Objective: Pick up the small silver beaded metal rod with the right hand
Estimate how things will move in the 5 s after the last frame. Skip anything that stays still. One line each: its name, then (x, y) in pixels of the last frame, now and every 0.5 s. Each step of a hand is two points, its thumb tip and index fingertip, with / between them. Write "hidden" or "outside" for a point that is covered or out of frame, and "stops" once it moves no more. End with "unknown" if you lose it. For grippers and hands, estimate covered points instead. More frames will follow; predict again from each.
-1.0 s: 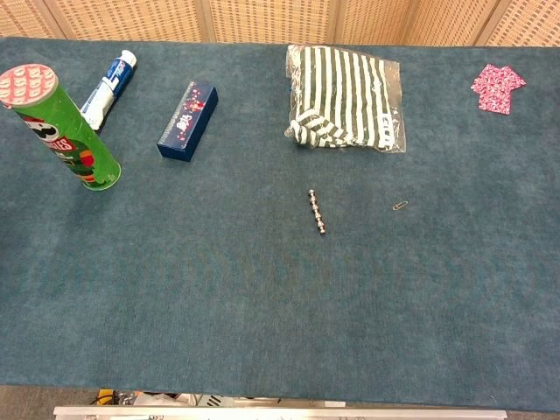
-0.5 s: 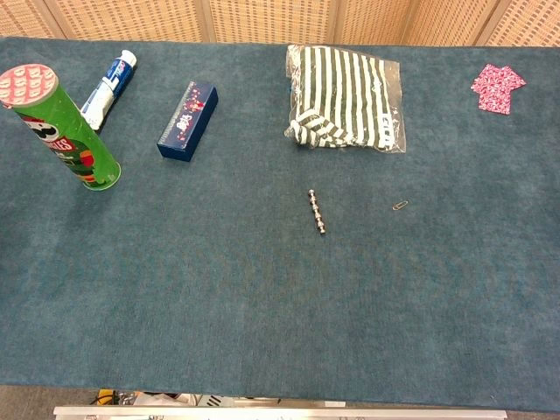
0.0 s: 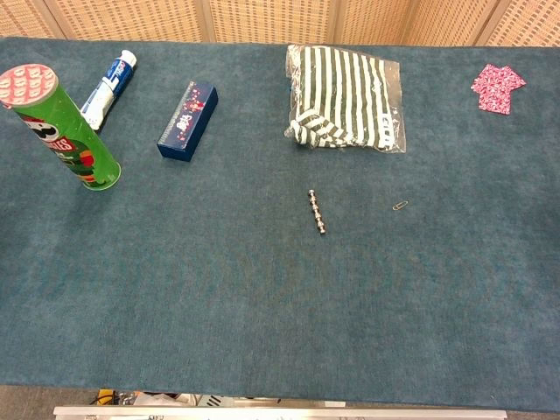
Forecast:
silver beaded metal rod: (317, 212) (317, 212) (317, 212) (317, 212) (317, 212) (317, 212) (317, 212) (315, 210) (312, 209) (312, 209) (312, 199)
right robot hand: outside (444, 196)/(426, 170) (404, 202)/(383, 181) (359, 210)/(339, 197) (339, 220)/(322, 211) (330, 228)/(313, 218) (326, 229)/(312, 220) (321, 227)/(308, 220) (315, 225)/(307, 220) (314, 225)/(306, 220) (312, 218)/(305, 213)

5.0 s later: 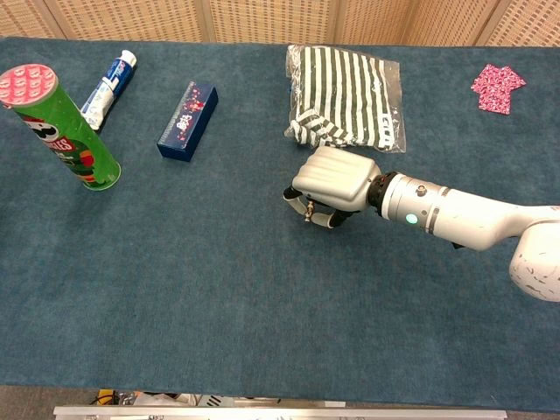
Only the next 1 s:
silver beaded metal rod: (312, 199) (320, 172) (385, 173)
right robot hand: (312, 218)/(305, 213) (326, 192)/(318, 186) (395, 195)/(388, 189)

